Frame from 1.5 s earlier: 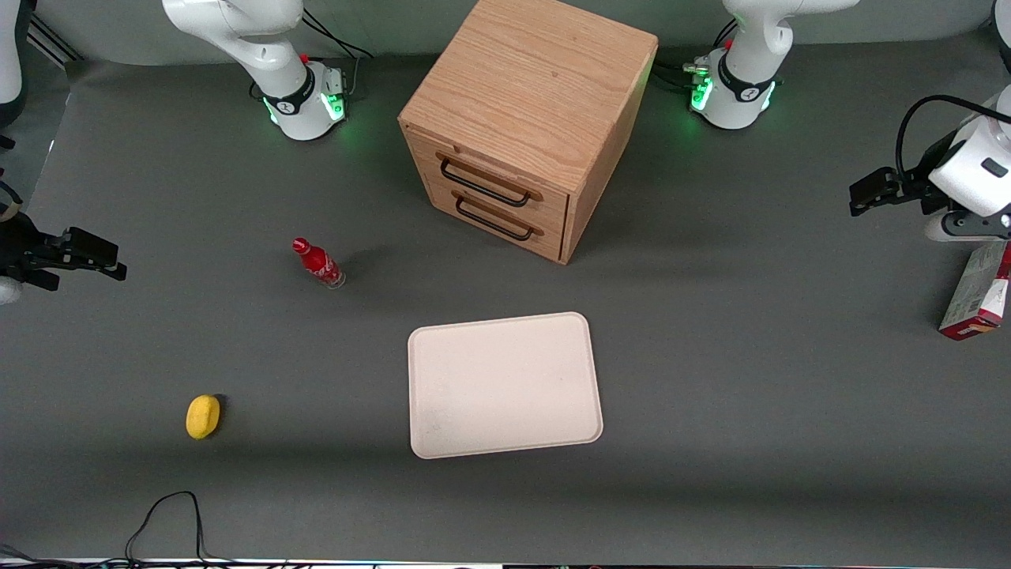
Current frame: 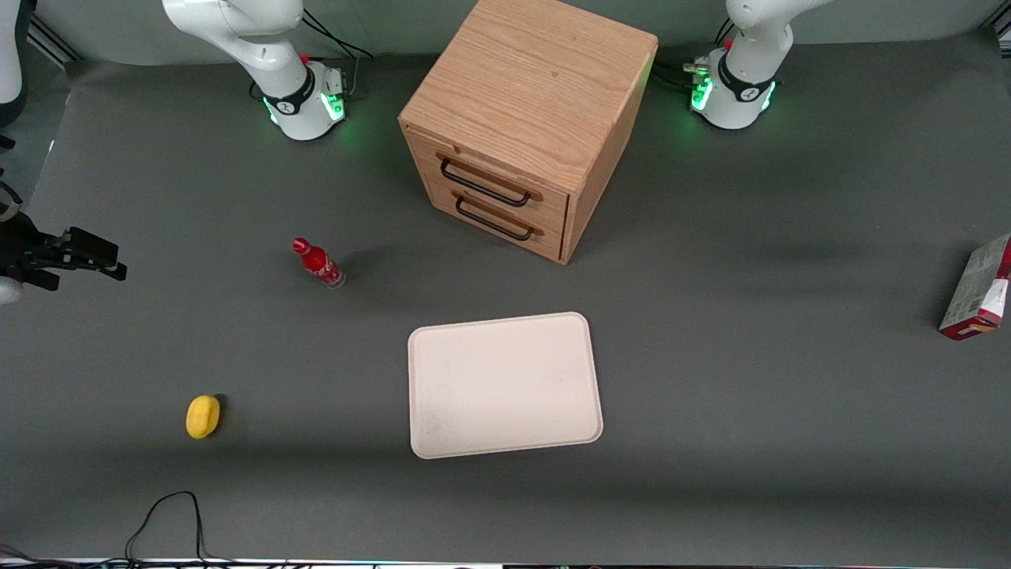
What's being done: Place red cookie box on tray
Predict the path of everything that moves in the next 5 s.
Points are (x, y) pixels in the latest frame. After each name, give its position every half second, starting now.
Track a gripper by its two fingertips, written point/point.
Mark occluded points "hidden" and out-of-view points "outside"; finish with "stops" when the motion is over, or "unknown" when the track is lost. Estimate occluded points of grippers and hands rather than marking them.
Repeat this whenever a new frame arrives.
red cookie box: (979, 288) (979, 288) (979, 288) (979, 288) (979, 288) (979, 288) (978, 289) (1002, 275) hidden (968, 220) (788, 248)
gripper: outside outside outside outside (969, 272)/outside (972, 274)/(1006, 293) (989, 285)/(990, 286) outside outside (1005, 206)/(1007, 207) (768, 247)/(770, 247)

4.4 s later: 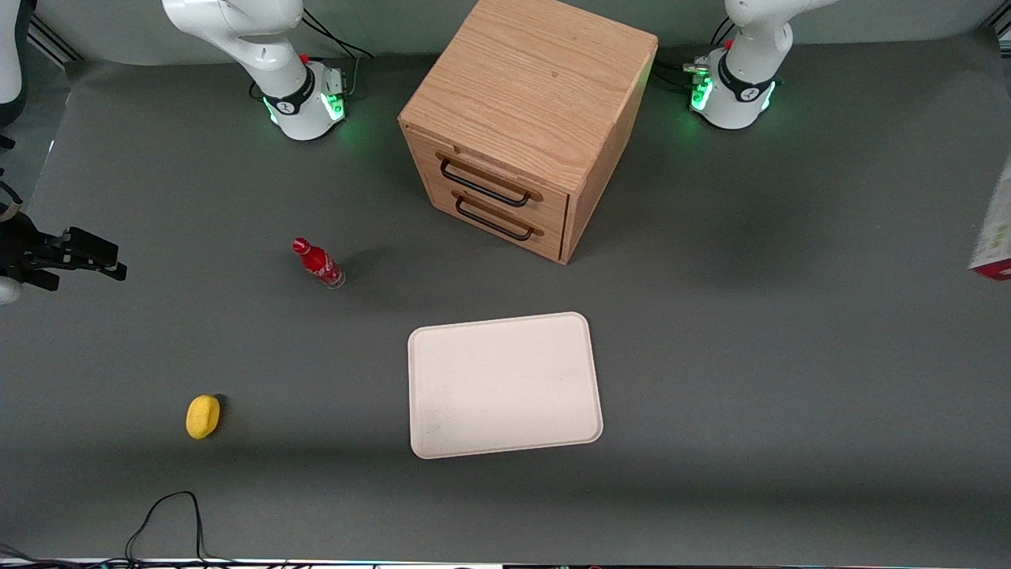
red cookie box: (1006, 218) (836, 231) (629, 303) (583, 350) (572, 365) stops
gripper: outside (825, 233)/(827, 234) (622, 305)/(623, 305) (578, 351)/(579, 350) (570, 366)/(571, 366) (570, 367)/(572, 367) (558, 372)/(587, 367) (576, 369)/(624, 360) (685, 299)/(744, 294) (852, 226)/(918, 221) (893, 207)/(959, 198)

